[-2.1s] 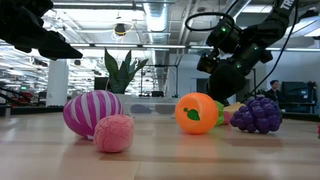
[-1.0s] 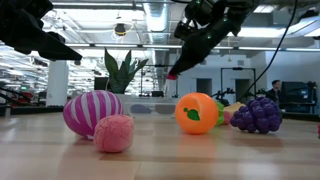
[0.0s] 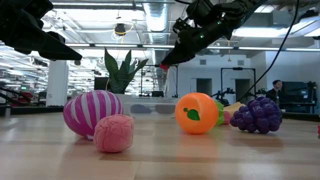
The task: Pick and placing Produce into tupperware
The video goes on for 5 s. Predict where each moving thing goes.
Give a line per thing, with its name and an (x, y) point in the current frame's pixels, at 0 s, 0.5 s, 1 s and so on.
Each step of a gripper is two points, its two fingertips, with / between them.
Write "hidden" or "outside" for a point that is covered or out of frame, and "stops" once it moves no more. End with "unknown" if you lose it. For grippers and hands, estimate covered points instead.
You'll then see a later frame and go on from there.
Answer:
red toy strawberry: (165, 66) (160, 81) (157, 91) (156, 93) (157, 104) (158, 111) stops
robot's right gripper: (163, 63)/(164, 65) (156, 81)/(158, 82) (155, 90)/(156, 91) (153, 89)/(155, 90) (152, 88)/(154, 90) (164, 72)/(163, 76) (196, 79)/(192, 83) (223, 87)/(218, 91) (241, 96)/(236, 97) (236, 93)/(232, 94) (233, 94)/(228, 95)

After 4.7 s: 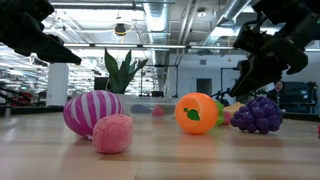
small pink toy fruit: (225, 118) (225, 118) (225, 118) (225, 118) (225, 118) (225, 118) (225, 118) (223, 117) (218, 95) (208, 76) (197, 63)
robot's right gripper: (236, 94)/(231, 95) (230, 99)/(226, 99) (230, 117)/(225, 115) (226, 116)/(221, 115) (225, 115)/(221, 115) (225, 115)/(222, 115) (224, 116)/(222, 115) (222, 116)/(220, 115) (219, 91)/(217, 91) (209, 74)/(209, 74) (197, 60)/(198, 61)

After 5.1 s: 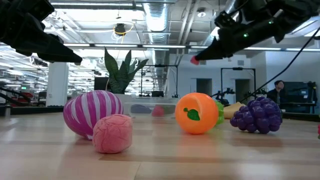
small pink toy fruit: (195, 60) (173, 64) (154, 79) (146, 90) (143, 97) (138, 104) (134, 110) stops
robot's left gripper: (82, 59)/(73, 54) (82, 59)/(73, 54) (82, 59)/(73, 54) (82, 59)/(73, 54) (82, 59)/(73, 54) (82, 59)/(73, 54) (81, 62)/(72, 57) (79, 64)/(66, 57) (86, 69)/(74, 67) (86, 91)/(69, 93) (94, 102)/(75, 103)
robot's right gripper: (195, 58)/(196, 59) (172, 63)/(173, 64) (151, 78)/(152, 79) (147, 88)/(148, 89) (147, 90)/(148, 91) (147, 89)/(149, 92) (155, 70)/(154, 75) (195, 32)/(186, 43) (235, 36)/(226, 43) (260, 28)/(250, 37) (273, 16)/(262, 27)

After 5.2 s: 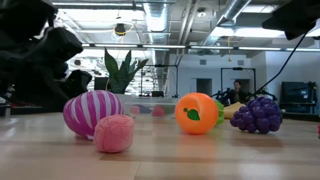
small reddish-pink toy fruit: hidden hidden hidden hidden hidden (139, 86) (142, 87) (145, 87) (148, 89) (148, 95) (148, 109)
robot's left gripper: (97, 110)/(79, 114) (105, 122)/(89, 127) (103, 123)/(92, 126) (104, 121)/(96, 123) (125, 106)/(120, 108) (153, 85)/(154, 88) (157, 80)/(160, 83) (153, 89)/(156, 91) (153, 92)/(156, 92) (153, 91)/(156, 92) (158, 90)/(161, 90)
robot's right gripper: (275, 14)/(264, 25) (277, 15)/(265, 25) (277, 15)/(265, 26) (277, 16)/(265, 26) (277, 17)/(265, 27) (277, 18)/(266, 27) (278, 19)/(266, 28) (277, 20)/(266, 29) (277, 20)/(266, 29) (277, 20)/(266, 29) (277, 30)/(266, 38)

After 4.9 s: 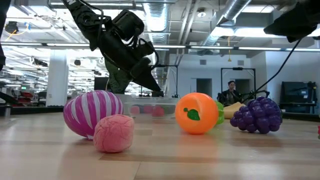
purple toy grapes: (258, 116) (258, 116) (258, 116) (258, 116) (258, 116) (258, 116) (256, 115) (254, 106) (251, 82) (237, 57) (212, 45)
robot's left gripper: (155, 90)/(159, 90) (162, 88)/(163, 88) (163, 55)/(159, 48) (147, 21)/(140, 11) (144, 25)/(137, 16) (143, 24)/(135, 16) (143, 25)/(135, 16) (142, 26)/(135, 17) (142, 26)/(135, 17) (138, 32)/(130, 24) (129, 27)/(118, 19)
robot's right gripper: (277, 23)/(266, 31) (282, 57)/(272, 64) (282, 70)/(267, 84) (264, 95)/(253, 105) (250, 115)/(242, 122) (248, 120)/(241, 125) (247, 120)/(241, 124) (246, 120)/(241, 123) (245, 110)/(238, 115) (231, 40)/(223, 53) (201, 50)/(200, 55)

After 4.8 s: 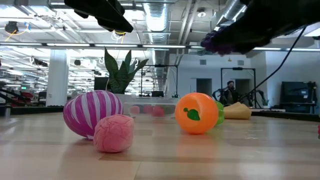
purple toy grapes: (221, 41) (198, 50) (181, 59) (164, 67) (155, 81) (153, 89) (154, 90) (154, 90) (150, 98) (145, 109) (145, 109)
robot's left gripper: (133, 31)/(122, 22) (118, 36)/(106, 29) (93, 63)/(81, 59) (93, 58)/(80, 53) (88, 56)/(73, 51) (87, 55)/(72, 50) (87, 57)/(71, 51) (87, 57)/(71, 51) (87, 56)/(72, 51) (87, 57)/(72, 52) (86, 60)/(71, 56)
robot's right gripper: (211, 41)/(209, 49) (190, 51)/(191, 56) (184, 50)/(185, 55) (157, 60)/(159, 64) (145, 85)/(149, 87) (146, 90)/(150, 92) (146, 90)/(151, 92) (147, 91)/(151, 93) (148, 92)/(152, 94) (147, 91)/(152, 94) (152, 65)/(154, 71)

